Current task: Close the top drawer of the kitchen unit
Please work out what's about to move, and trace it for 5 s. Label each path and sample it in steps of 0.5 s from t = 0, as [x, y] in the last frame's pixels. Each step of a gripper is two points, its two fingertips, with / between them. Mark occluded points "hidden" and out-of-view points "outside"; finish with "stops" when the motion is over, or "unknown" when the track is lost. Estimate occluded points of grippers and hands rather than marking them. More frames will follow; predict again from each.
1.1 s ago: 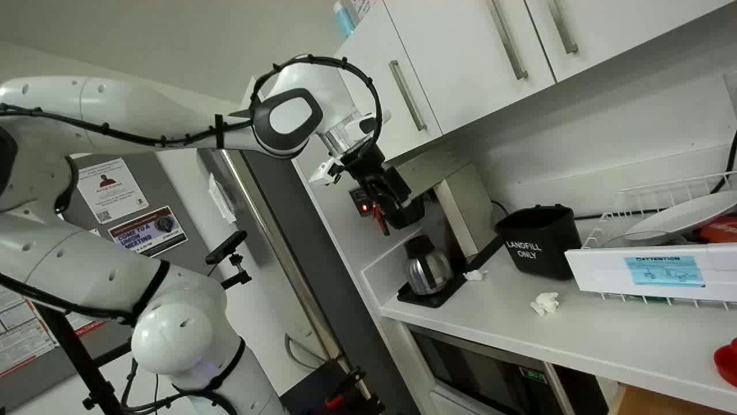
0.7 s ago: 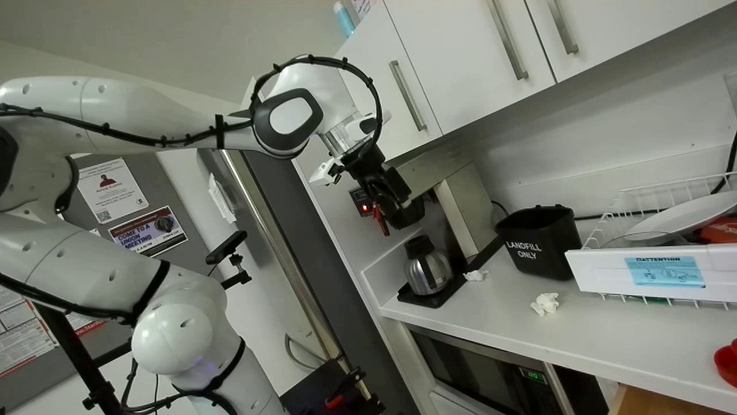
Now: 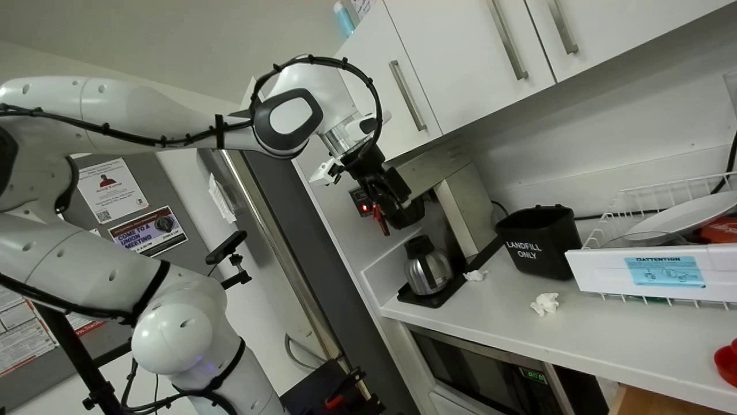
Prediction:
gripper: [413, 216]/[393, 215] [413, 216]/[393, 215] [418, 217]/[398, 215] [475, 259]/[455, 235] [551, 400]/[527, 333] outside/[541, 388] outside outside outside outside outside

